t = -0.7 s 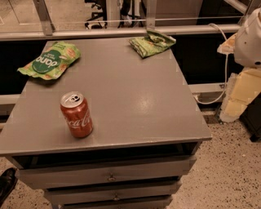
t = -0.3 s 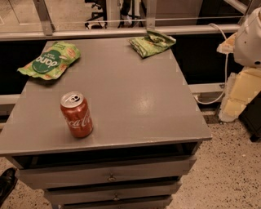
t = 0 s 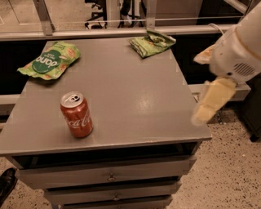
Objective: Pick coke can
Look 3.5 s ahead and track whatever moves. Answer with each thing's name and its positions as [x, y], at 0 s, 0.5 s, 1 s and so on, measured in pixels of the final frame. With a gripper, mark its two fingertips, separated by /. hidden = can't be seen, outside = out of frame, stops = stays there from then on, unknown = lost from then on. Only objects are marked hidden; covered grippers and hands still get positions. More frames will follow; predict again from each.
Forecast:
red Coca-Cola can: [77, 115] [77, 115] [77, 115] [77, 115] [77, 115] [80, 114] [89, 108] [95, 103]
robot gripper: [196, 122]/[195, 60] [146, 126]/[153, 69] [113, 131]/[124, 78] [88, 137]/[103, 85] [63, 143]/[81, 93] [68, 128]/[81, 100] [79, 118]/[90, 96] [86, 113]/[95, 92]

